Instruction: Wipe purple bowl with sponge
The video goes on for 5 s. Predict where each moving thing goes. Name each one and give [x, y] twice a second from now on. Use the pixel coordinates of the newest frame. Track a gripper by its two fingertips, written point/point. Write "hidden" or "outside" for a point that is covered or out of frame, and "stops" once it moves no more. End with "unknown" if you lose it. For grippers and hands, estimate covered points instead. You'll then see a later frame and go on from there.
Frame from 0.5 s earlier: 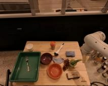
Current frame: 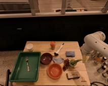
robot's right gripper: [84, 63]/[81, 50] [84, 63]/[81, 50] [84, 63]/[81, 50] [81, 63]/[78, 51] [79, 62]/[76, 51] [78, 61]/[75, 50] [77, 60]/[74, 50] [76, 60]/[73, 49] [76, 59]/[73, 49] [76, 59]/[73, 49] [76, 58]/[73, 48]

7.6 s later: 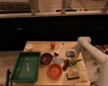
blue sponge: [70, 54] [70, 54] [70, 54] [70, 54] [70, 54] [70, 54] [70, 55] [70, 55] [69, 55] stops
robot's right gripper: [76, 59]/[72, 50] [76, 59]/[72, 50] [75, 59]/[72, 51] [74, 59]/[70, 50] [72, 57]/[70, 52] [71, 55]/[71, 54] [72, 53]/[71, 53] [72, 54]/[71, 52] [72, 55]/[70, 51] [72, 57]/[68, 48] [72, 58]/[67, 49]

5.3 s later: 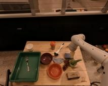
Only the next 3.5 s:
robot's right gripper: [71, 58]/[66, 49] [74, 59]/[69, 50] [73, 59]/[68, 50] [72, 59]/[67, 49] [71, 59]/[66, 50] [70, 60]/[66, 51] [70, 59]/[68, 54] [70, 57]/[70, 56]

